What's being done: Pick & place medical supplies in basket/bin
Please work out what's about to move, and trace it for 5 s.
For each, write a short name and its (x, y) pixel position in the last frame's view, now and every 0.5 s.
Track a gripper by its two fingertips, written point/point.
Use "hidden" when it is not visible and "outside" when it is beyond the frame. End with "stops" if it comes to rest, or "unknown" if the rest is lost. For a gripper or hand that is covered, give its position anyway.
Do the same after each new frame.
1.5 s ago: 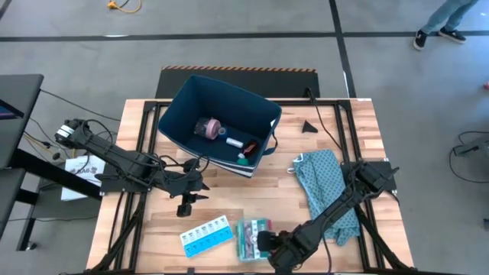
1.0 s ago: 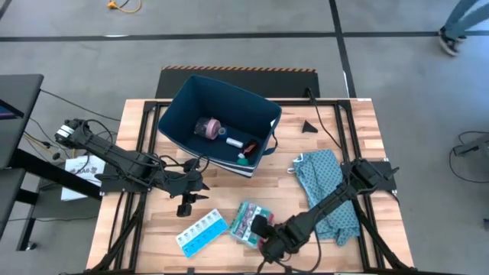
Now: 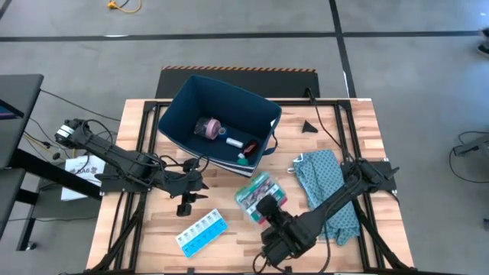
teal first aid box: (261, 197) (250, 158) (238, 119) (241, 123) (247, 139) stops
robot's left gripper: (209, 190)/(208, 197) (205, 194)/(204, 201) (196, 173)/(195, 181) (195, 171)/(194, 178) (195, 170)/(194, 177) (195, 169)/(195, 177) (195, 168)/(195, 175) (195, 168)/(195, 176) (193, 182)/(193, 189) (193, 202)/(193, 207) (192, 208)/(192, 213)
robot's right gripper: (269, 213)/(269, 213) (259, 174)/(259, 174) (237, 120)/(237, 120) (233, 140)/(233, 139) (240, 154)/(240, 153) (239, 158)/(240, 153) (244, 149)/(245, 144) (249, 138)/(250, 131) (247, 163)/(246, 155) (244, 213)/(240, 206) (227, 238)/(224, 231)

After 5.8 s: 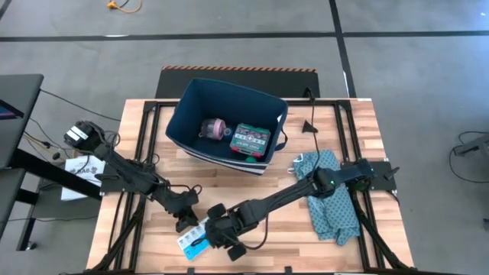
blue and white pill organizer: (203, 235) (202, 236) (200, 236) (199, 236) (201, 237) (202, 236) (198, 230) (195, 227) (195, 228) (196, 228) (197, 234)
robot's left gripper: (198, 222)/(198, 226) (198, 221)/(199, 226) (199, 222)/(199, 226) (199, 222)/(199, 226) (199, 222)/(199, 226) (201, 225)/(202, 229) (199, 222)/(199, 226) (199, 224)/(199, 229) (197, 217)/(198, 222) (189, 209)/(192, 213) (197, 218)/(199, 222)
robot's right gripper: (219, 243)/(216, 237) (217, 241)/(214, 235) (212, 241)/(210, 235) (213, 241)/(209, 235) (224, 238)/(216, 229) (221, 233)/(214, 224) (219, 216)/(215, 206) (222, 220)/(218, 210) (222, 218)/(218, 209) (222, 222)/(218, 212) (211, 237)/(209, 232)

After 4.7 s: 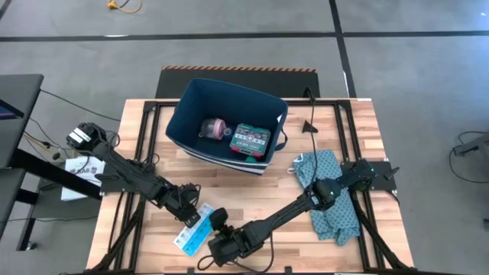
blue and white pill organizer: (196, 229) (198, 237) (199, 238) (199, 238) (199, 238) (203, 244) (203, 247) (202, 243) (205, 235) (217, 203) (224, 135)
robot's left gripper: (192, 210)/(195, 214) (196, 218)/(199, 222) (196, 218)/(199, 222) (193, 214)/(195, 219) (195, 214)/(197, 218) (198, 228)/(199, 230) (198, 230)/(198, 230) (199, 230)/(199, 230) (197, 224)/(197, 224) (194, 204)/(194, 204) (194, 196)/(194, 196)
robot's right gripper: (215, 233)/(211, 224) (212, 236)/(212, 236) (216, 237)/(212, 230) (222, 240)/(215, 231) (220, 238)/(215, 228) (221, 237)/(215, 228) (220, 238)/(214, 228) (217, 229)/(214, 224) (220, 225)/(217, 220) (236, 204)/(234, 197) (245, 130)/(247, 121)

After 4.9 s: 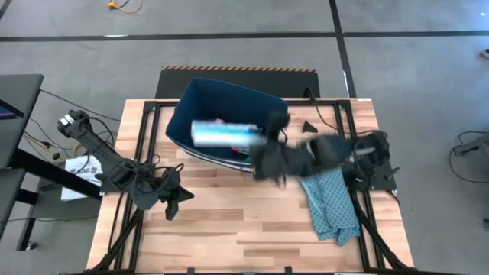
blue and white pill organizer: (225, 134) (221, 137) (217, 138) (217, 137) (219, 138) (209, 144) stops
robot's left gripper: (194, 196)/(194, 196) (194, 197)/(194, 197) (193, 197)/(193, 197) (193, 196)/(193, 196) (193, 197)/(193, 197) (192, 185)/(192, 185) (181, 169)/(181, 169) (174, 161)/(174, 161) (175, 162)/(175, 162) (178, 163)/(178, 163) (181, 165)/(181, 165)
robot's right gripper: (247, 141)/(250, 130) (232, 128)/(232, 120) (231, 138)/(230, 130) (233, 132)/(231, 124) (242, 120)/(241, 106) (260, 119)/(263, 103) (273, 140)/(277, 125) (295, 151)/(297, 135) (295, 173)/(295, 160) (296, 184)/(295, 171) (297, 181)/(296, 169)

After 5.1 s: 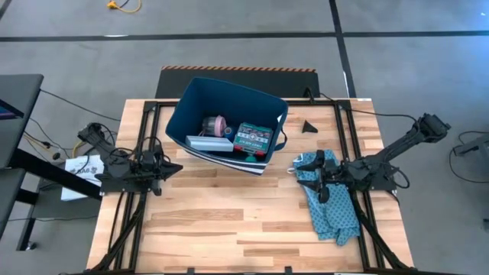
robot's left gripper: (182, 167)/(182, 167) (183, 180)/(183, 180) (179, 190)/(179, 190) (186, 182)/(186, 182) stops

